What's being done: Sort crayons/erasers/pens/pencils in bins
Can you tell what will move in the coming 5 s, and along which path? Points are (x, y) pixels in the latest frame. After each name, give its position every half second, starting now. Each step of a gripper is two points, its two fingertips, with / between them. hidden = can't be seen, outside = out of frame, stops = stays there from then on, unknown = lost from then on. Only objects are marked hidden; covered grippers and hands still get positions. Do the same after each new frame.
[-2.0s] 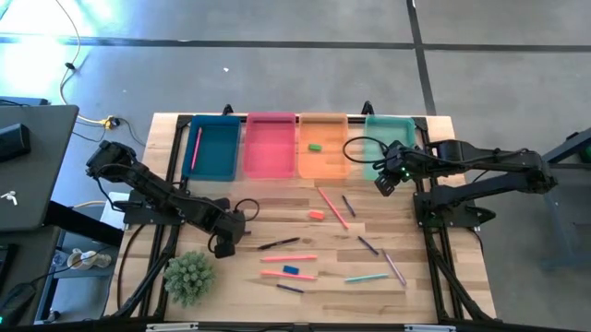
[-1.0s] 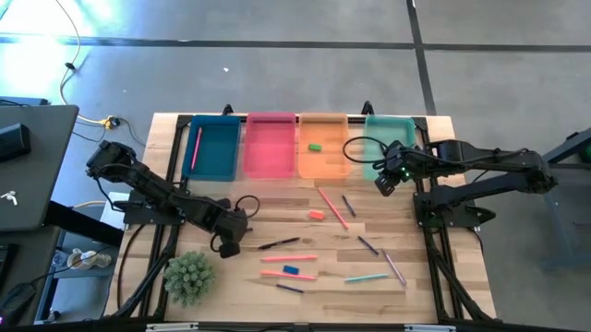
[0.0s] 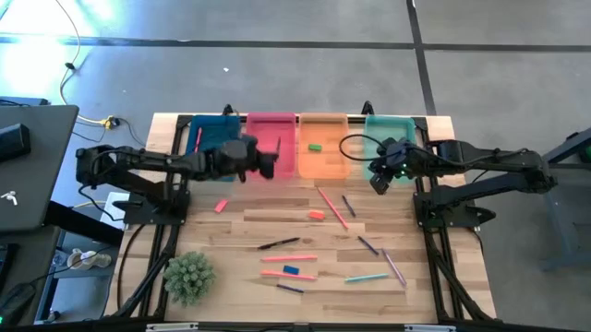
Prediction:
dark purple crayon: (278, 150) (268, 143) (259, 136) (260, 141) (262, 147) (264, 153) (268, 158) (273, 163) (281, 167) (285, 170) (285, 170)
robot's left gripper: (277, 155)/(277, 155) (263, 132)/(263, 132) (259, 138)/(259, 138) (259, 138)/(259, 138) (261, 152)/(262, 152) (260, 150)/(263, 153) (260, 130)/(263, 134) (252, 136)/(255, 140) (247, 172)/(251, 175) (245, 184)/(249, 188) (245, 186)/(249, 190)
robot's right gripper: (368, 167)/(372, 162) (364, 142)/(370, 138) (352, 135)/(358, 132) (343, 137)/(349, 134) (340, 142)/(346, 140) (334, 155)/(340, 152) (331, 170)/(336, 166) (326, 163)/(329, 157) (322, 173)/(324, 166) (314, 197)/(317, 191) (316, 214)/(318, 207)

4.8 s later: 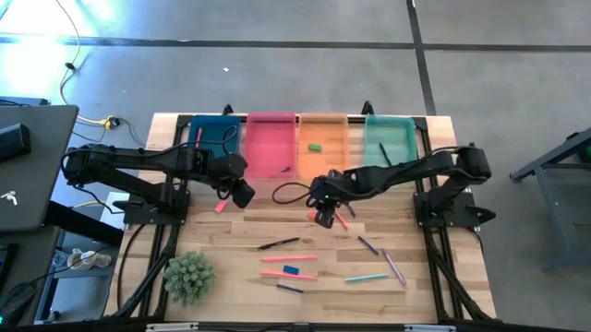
red-orange eraser: (317, 215) (317, 215) (317, 215) (317, 215) hidden hidden hidden hidden hidden (323, 166) (324, 167)
robot's left gripper: (245, 186)/(249, 190) (245, 183)/(249, 187) (245, 182)/(249, 186) (246, 181)/(250, 185) (243, 180)/(247, 184) (237, 180)/(241, 184) (237, 179)/(241, 184) (247, 171)/(250, 176) (248, 173)/(251, 178) stops
robot's right gripper: (315, 207)/(317, 201) (316, 218)/(319, 207) (317, 222)/(319, 208) (317, 223)/(320, 211) (319, 220)/(319, 217) (319, 220)/(319, 218) (313, 206)/(314, 204) (313, 161)/(315, 159) (321, 153)/(323, 151) (323, 162)/(325, 160) (323, 166)/(326, 163)

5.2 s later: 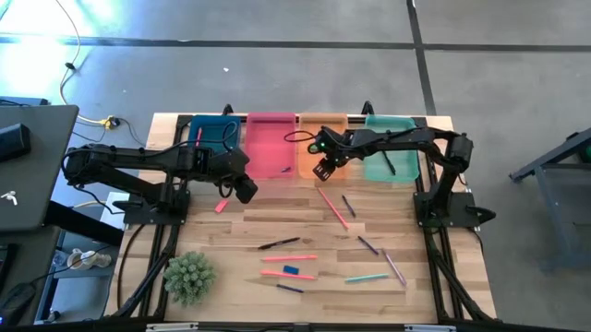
black pen: (279, 243) (279, 243) (279, 243) (279, 243) (279, 243) (279, 243) (281, 242) (287, 239) (292, 236) (311, 230) (333, 210)
robot's left gripper: (248, 178)/(252, 182) (249, 182)/(255, 191) (257, 189)/(260, 199) (256, 216)/(260, 226) (258, 236)/(263, 246) (263, 240)/(267, 250) (263, 239)/(267, 249) (265, 240)/(265, 243) (273, 243)/(273, 244) (298, 237)/(298, 237) (321, 222)/(321, 222)
robot's right gripper: (323, 167)/(328, 162) (322, 151)/(328, 145) (323, 147)/(330, 142) (324, 155)/(331, 150) (325, 157)/(332, 151) (326, 157)/(333, 152) (327, 157)/(334, 151) (341, 157)/(348, 150) (357, 179)/(361, 171) (359, 193)/(363, 184) (373, 183)/(375, 176)

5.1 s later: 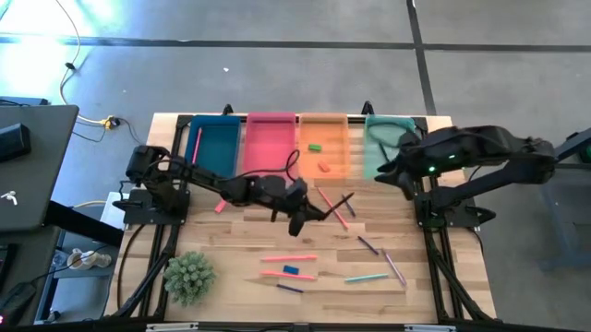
black pen: (337, 206) (342, 173) (340, 171) (338, 169) (336, 167) (338, 166) (349, 166) (371, 157) (384, 150) stops
robot's left gripper: (325, 217)/(325, 217) (332, 190)/(332, 190) (331, 181)/(331, 182) (330, 180)/(330, 180) (330, 178)/(330, 179) (330, 178)/(330, 179) (326, 176)/(326, 182) (321, 168)/(322, 174) (318, 161)/(318, 168) (294, 148)/(296, 155) (284, 155)/(288, 162)
robot's right gripper: (376, 178)/(378, 171) (378, 156)/(381, 150) (352, 157)/(358, 151) (341, 155)/(347, 151) (340, 156)/(341, 155) (340, 155)/(341, 155) (352, 159)/(352, 159) (380, 147)/(381, 147) (391, 130)/(391, 130) (379, 138)/(380, 137) (382, 147)/(382, 147)

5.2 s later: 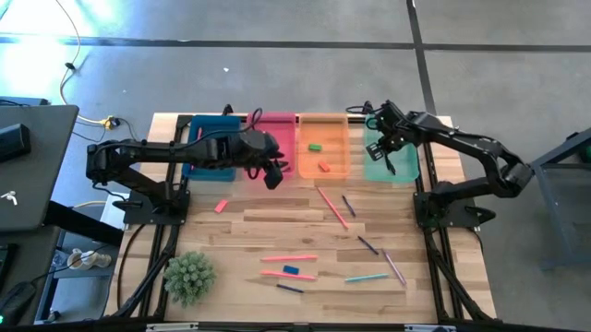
robot's left gripper: (285, 156)/(288, 163) (269, 157)/(273, 163) (260, 161)/(264, 167) (254, 163)/(258, 170) stops
robot's right gripper: (382, 148)/(383, 148) (379, 153)/(381, 152) (375, 154)/(382, 151) (370, 146)/(377, 144) (357, 179)/(364, 175) (352, 212)/(358, 208) (355, 229)/(361, 223) (361, 243)/(367, 236) (362, 244)/(367, 236) (366, 247)/(371, 240) (370, 252)/(375, 247)

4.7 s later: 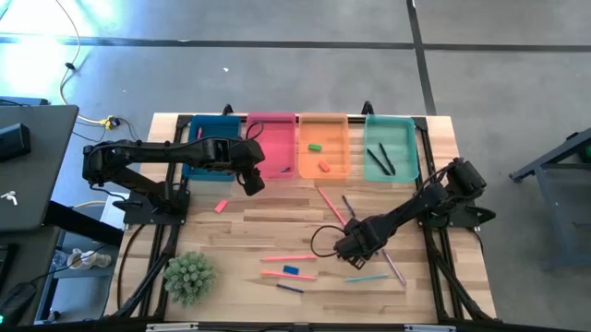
dark purple crayon: (368, 245) (368, 245) hidden hidden hidden (308, 190) (307, 182) (305, 174) (303, 166) stops
robot's left gripper: (256, 165)/(259, 172) (256, 165)/(259, 171) (258, 172)/(261, 179) (268, 186)/(270, 192) (282, 179)/(283, 189) (300, 182)/(297, 193) (305, 168)/(304, 179) (306, 161)/(305, 166) (305, 159)/(305, 161) stops
robot's right gripper: (366, 250)/(371, 243) (371, 252)/(373, 249) (369, 252)/(369, 252) (345, 248)/(345, 248) (327, 216)/(327, 216) (309, 193)/(309, 193) (305, 180)/(305, 180) (304, 171)/(304, 171) stops

